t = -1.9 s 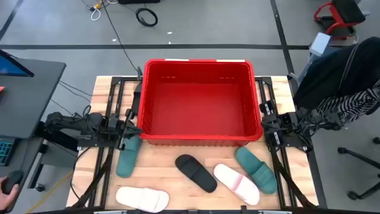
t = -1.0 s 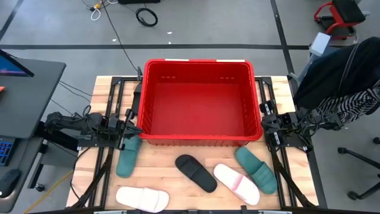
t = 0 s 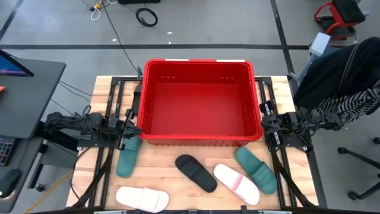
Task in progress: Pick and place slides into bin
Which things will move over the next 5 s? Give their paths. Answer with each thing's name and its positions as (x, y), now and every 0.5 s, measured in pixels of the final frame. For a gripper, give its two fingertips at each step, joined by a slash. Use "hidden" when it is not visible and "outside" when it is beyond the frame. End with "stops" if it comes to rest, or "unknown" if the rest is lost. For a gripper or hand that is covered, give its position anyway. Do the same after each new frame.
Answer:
right gripper: (261, 123)/(261, 125) (254, 128)/(255, 131) (232, 149)/(234, 151) (233, 178)/(235, 182) (240, 193)/(246, 199) (251, 187)/(263, 191) (252, 179)/(268, 182) (251, 175)/(267, 176) (253, 173)/(265, 173) (256, 173)/(264, 171) (259, 174)/(264, 171)

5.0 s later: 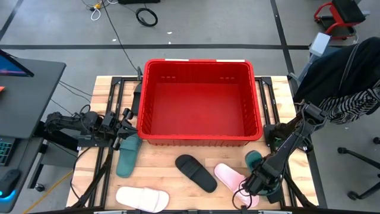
teal slide sandal: (262, 173) (239, 177) (233, 90) (224, 99) (227, 107) (229, 111) stops
left gripper: (138, 130)/(137, 132) (138, 130)/(137, 132) (137, 129)/(136, 131) (136, 129)/(135, 131) (134, 128)/(133, 130) (133, 128)/(133, 130) (130, 125)/(129, 127) (134, 115)/(134, 117) (129, 108)/(128, 110) (129, 100)/(130, 104) (125, 92)/(127, 94)
right gripper: (259, 174)/(264, 171) (240, 180)/(244, 178) (224, 95)/(228, 96) (223, 100)/(227, 101) (225, 106)/(229, 107) (226, 109)/(231, 109) (226, 109)/(233, 109) (221, 107)/(236, 107) (221, 96)/(236, 95) (216, 91)/(230, 89) (213, 100)/(221, 99)

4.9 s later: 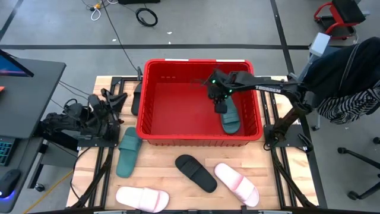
teal slide sandal: (129, 152) (129, 152) (129, 152) (129, 152) (129, 152) (129, 152) (129, 152) (129, 152) (126, 162) (129, 177) (143, 161)
left gripper: (126, 93)/(128, 95) (120, 88)/(122, 91) (129, 92)/(131, 96) (125, 118)/(124, 128) (126, 136)/(119, 143) (131, 150)/(118, 151) (135, 152)/(121, 153) (133, 152)/(123, 151) (128, 160)/(123, 159) (130, 175)/(127, 172) (145, 152)/(143, 155)
right gripper: (213, 99)/(221, 97) (215, 108)/(220, 107) (219, 110)/(223, 109) (223, 102)/(227, 102) (230, 92)/(234, 93) (238, 84)/(243, 85) (245, 81)/(250, 83) (246, 80)/(251, 82) (246, 80)/(251, 82) (245, 80)/(249, 83) (231, 77)/(233, 86)

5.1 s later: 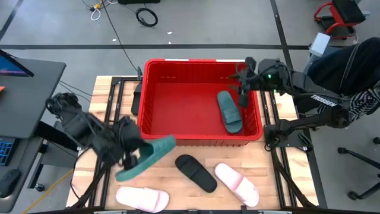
teal slide sandal: (146, 158) (168, 115) (192, 111) (199, 110) (202, 108) (210, 105) (219, 100) (221, 95) (223, 97) (227, 101) (235, 108)
left gripper: (148, 148)/(147, 151) (169, 105)/(167, 108) (193, 103)/(191, 106) (198, 102)/(196, 106) (195, 94)/(189, 107) (181, 88)/(176, 101) (163, 82)/(162, 93) (156, 77)/(156, 88) (157, 77)/(159, 86) (160, 78)/(162, 85) (163, 79)/(164, 87)
right gripper: (229, 77)/(230, 87) (207, 96)/(206, 114) (197, 102)/(200, 120) (194, 103)/(198, 117) (195, 104)/(197, 110) (204, 101)/(206, 104) (216, 96)/(218, 99) (220, 94)/(223, 96) (221, 98)/(224, 100) (223, 103)/(226, 105) (230, 110)/(233, 111)

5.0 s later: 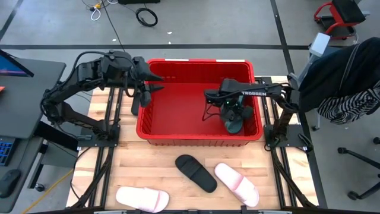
teal slide sandal: (235, 108) (229, 108) (223, 100) (197, 107) (197, 107) (197, 107) (197, 106) (197, 104) (195, 99) (192, 104) (192, 104)
left gripper: (163, 79)/(164, 87) (164, 79)/(165, 87) (163, 80)/(164, 87) (162, 81)/(163, 89) (159, 81)/(160, 88) (156, 81)/(157, 88) (152, 81)/(153, 87) (150, 80)/(151, 87) (150, 78)/(151, 84) (150, 75)/(151, 81) (151, 75)/(152, 81)
right gripper: (230, 110)/(233, 111) (224, 109)/(230, 108) (217, 100)/(229, 98) (211, 94)/(222, 96) (203, 96)/(213, 100) (195, 99)/(204, 105) (192, 102)/(199, 106) (193, 102)/(199, 104) (192, 97)/(199, 99) (197, 88)/(204, 91) (189, 96)/(195, 103)

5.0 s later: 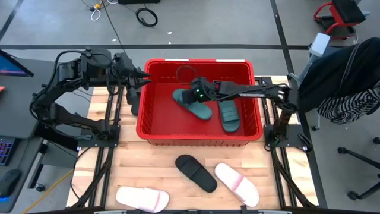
teal slide sandal: (192, 104) (192, 104) (191, 103) (196, 96) (200, 93) (204, 92) (208, 93) (212, 101) stops
left gripper: (151, 75)/(152, 81) (151, 75)/(152, 81) (151, 74)/(152, 80) (151, 75)/(152, 81) (159, 74)/(161, 84) (169, 74)/(171, 87) (178, 75)/(180, 92) (185, 83)/(182, 96) (187, 83)/(184, 94) (188, 87)/(186, 95) (189, 91)/(187, 96)
right gripper: (189, 96)/(195, 103) (188, 101)/(193, 106) (188, 101)/(192, 105) (191, 93)/(195, 96) (197, 91)/(200, 93) (203, 91)/(205, 93) (209, 92)/(210, 94) (210, 99)/(212, 101) stops

